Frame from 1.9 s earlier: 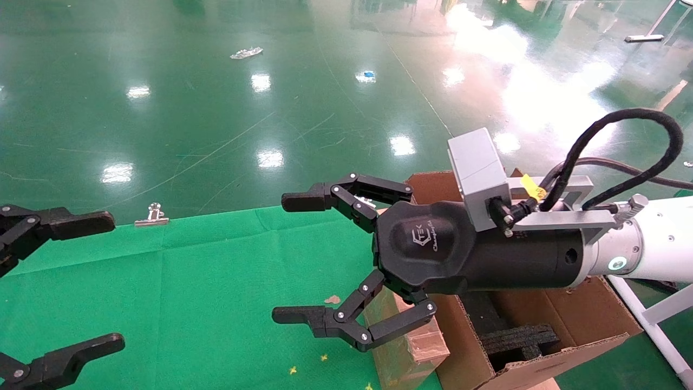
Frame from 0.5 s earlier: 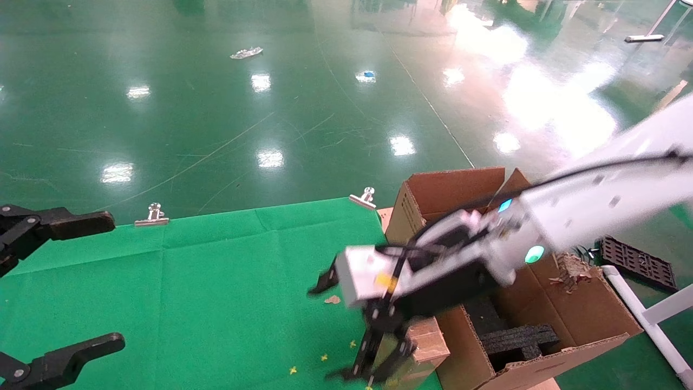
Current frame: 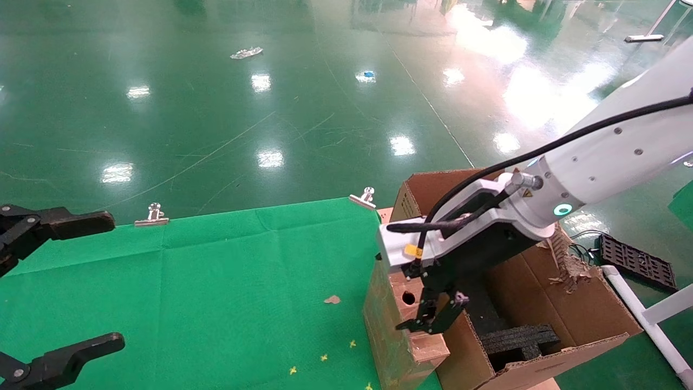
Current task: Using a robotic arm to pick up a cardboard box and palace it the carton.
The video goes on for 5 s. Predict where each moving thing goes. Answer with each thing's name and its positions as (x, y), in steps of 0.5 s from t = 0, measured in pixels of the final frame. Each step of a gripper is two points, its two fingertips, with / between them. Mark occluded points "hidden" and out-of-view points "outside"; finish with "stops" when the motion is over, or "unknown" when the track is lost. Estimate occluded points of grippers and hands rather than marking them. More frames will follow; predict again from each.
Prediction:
small brown cardboard box: (404, 321) (404, 321) (404, 321) (403, 320) (402, 320) (403, 320) (407, 320) (404, 280) (382, 182) (470, 171) (544, 207)
robot's left gripper: outside/(25, 274) outside/(25, 274) outside/(25, 274) outside/(25, 274) outside/(25, 274) outside/(25, 274) outside/(26, 275) (43, 377)/(38, 282) (57, 347)/(54, 300) (60, 327)/(59, 316) (60, 324)/(60, 318)
robot's right gripper: (392, 329)/(375, 275) (422, 320)/(407, 267) (432, 328)/(417, 276) (425, 319)/(428, 270) (389, 320)/(414, 288) (390, 330)/(415, 297) (398, 335)/(420, 302) (410, 329)/(424, 303) (392, 236)/(398, 224) (483, 127)/(491, 121) (543, 210)/(551, 207)

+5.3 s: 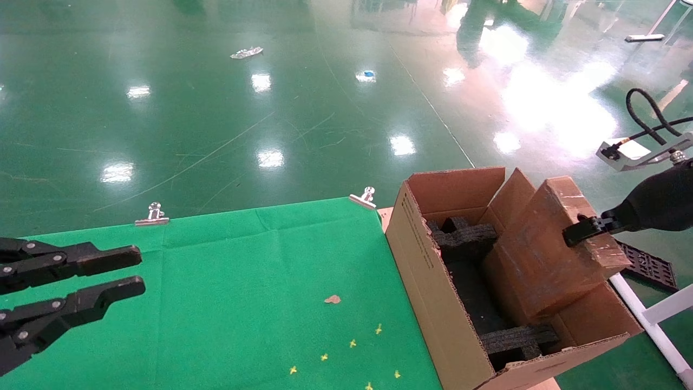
small brown cardboard box: (552, 251) (540, 263) (528, 274) (515, 282) (518, 284) (509, 287) (500, 291) stops
robot's left gripper: (60, 328)/(59, 315) (56, 349)/(53, 298) (40, 381)/(36, 280) outside/(26, 275) stops
robot's right gripper: (558, 236)/(566, 234) (557, 255)/(566, 253) (526, 270)/(533, 268) (515, 285)/(521, 283) (517, 289)/(523, 287) (515, 287)/(529, 281) (508, 266)/(534, 256) (502, 168)/(533, 154) (457, 145)/(483, 125) (382, 174)/(403, 148) (329, 209)/(344, 170)

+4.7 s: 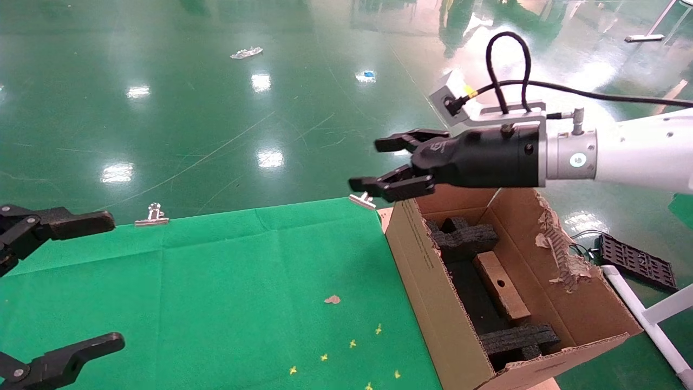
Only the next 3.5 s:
robot's right gripper: (358, 187)/(377, 157) (314, 226)/(327, 180) (291, 291)/(297, 214) (288, 328)/(290, 234) (289, 319)/(291, 230) stops

